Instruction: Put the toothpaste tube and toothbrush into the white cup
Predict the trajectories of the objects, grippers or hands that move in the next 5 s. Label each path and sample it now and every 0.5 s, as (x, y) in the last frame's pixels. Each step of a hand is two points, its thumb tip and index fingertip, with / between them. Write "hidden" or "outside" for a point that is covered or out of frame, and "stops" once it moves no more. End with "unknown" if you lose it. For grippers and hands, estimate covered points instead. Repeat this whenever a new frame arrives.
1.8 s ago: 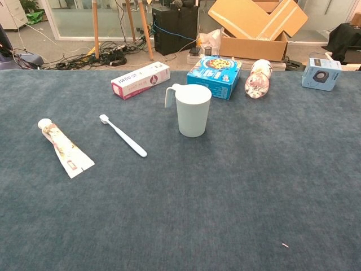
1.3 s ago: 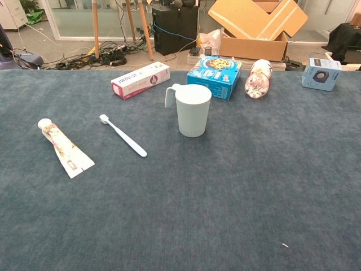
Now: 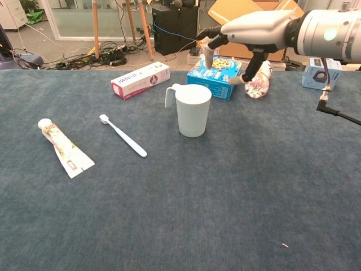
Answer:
white cup with handle: (192, 110) (192, 110) (191, 110) (186, 108) (179, 106) (172, 106) (166, 108) (164, 109) stops
right robot hand: (230, 82)/(209, 68) (212, 95)/(193, 84) (208, 104)/(194, 96) (202, 109)/(193, 100) (192, 110)/(185, 100) (183, 111)/(177, 100) (175, 113)/(169, 102) (174, 115)/(164, 103) (178, 109)/(155, 97) (188, 91)/(159, 73) (240, 59)/(207, 27)

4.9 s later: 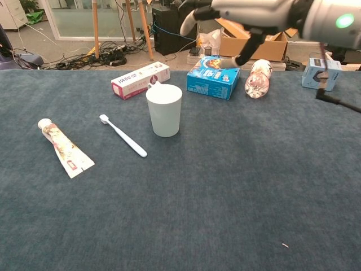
toothpaste tube: (65, 149) (65, 149) (65, 149) (65, 149) (65, 149) (65, 149) (65, 149) (62, 150) (60, 150) (64, 146) (60, 143)
left robot hand: outside outside (0, 113)/(6, 81) (3, 129)/(43, 97) (31, 140)/(71, 111) (45, 147)/(83, 122) (47, 150)/(73, 130) (45, 148)/(57, 134) (46, 144)/(52, 134) (48, 143)/(54, 133) (42, 143)/(47, 133)
right robot hand: (219, 64)/(183, 34) (322, 42)/(305, 0) outside outside outside outside outside outside outside outside outside

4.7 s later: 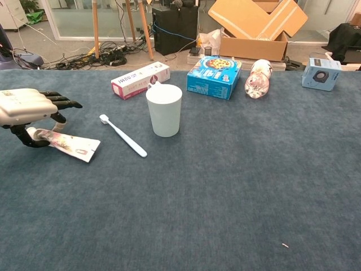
toothpaste tube: (65, 144) (56, 143) (47, 144) (42, 141) (41, 140) (41, 140) (41, 140) (41, 140) (41, 138) (41, 137) (40, 133)
left robot hand: (49, 143)/(53, 133) (37, 143)/(42, 133) (27, 143)/(36, 134) (26, 137)/(48, 125) (44, 143)/(68, 125) (54, 152)/(77, 129) (60, 152)/(77, 132) (63, 148)/(67, 135) (64, 143)/(63, 134) (65, 139)/(63, 131) (64, 133)/(61, 124)

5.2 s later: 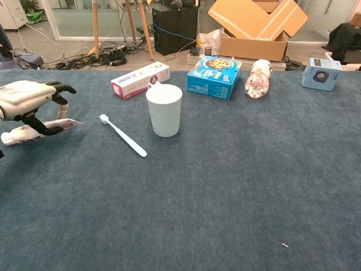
toothpaste tube: (39, 131) (34, 113) (27, 84) (32, 43) (74, 24) (123, 25) (151, 32) (161, 44) (160, 63) (160, 79) (160, 89)
left robot hand: (63, 129)/(60, 120) (46, 104)/(41, 90) (29, 76)/(20, 58) (32, 32)/(17, 8) (72, 1)/(63, 0) (124, 0)/(117, 0) (156, 9)/(149, 0) (168, 29)/(157, 7) (166, 49)/(156, 28) (166, 66)/(157, 46) (164, 77)/(156, 59)

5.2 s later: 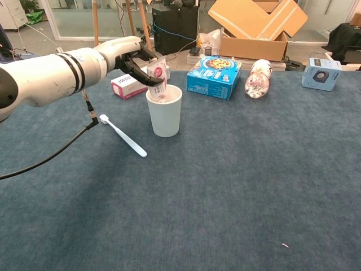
left robot hand: (163, 81)/(155, 63) (165, 82)/(157, 66) (163, 82)/(155, 65) (162, 82)/(154, 65) (162, 90)/(163, 57) (156, 87)/(159, 47) (126, 83)/(133, 38) (71, 91)/(90, 49) (49, 114)/(81, 81) (72, 127)/(107, 109) (92, 129)/(124, 121)

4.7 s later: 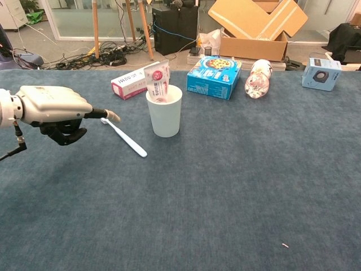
pale blue toothbrush: (124, 136) (124, 136) (124, 136) (123, 137) (116, 141) (113, 139) stops
left robot hand: (86, 130)/(120, 121) (96, 128)/(126, 121) (99, 128)/(126, 123) (91, 130)/(117, 125) (77, 128)/(101, 125) (75, 124)/(99, 123) (76, 123)/(100, 121) (64, 126)/(87, 124) (50, 126)/(75, 125) (48, 129)/(74, 129) (47, 128)/(74, 128)

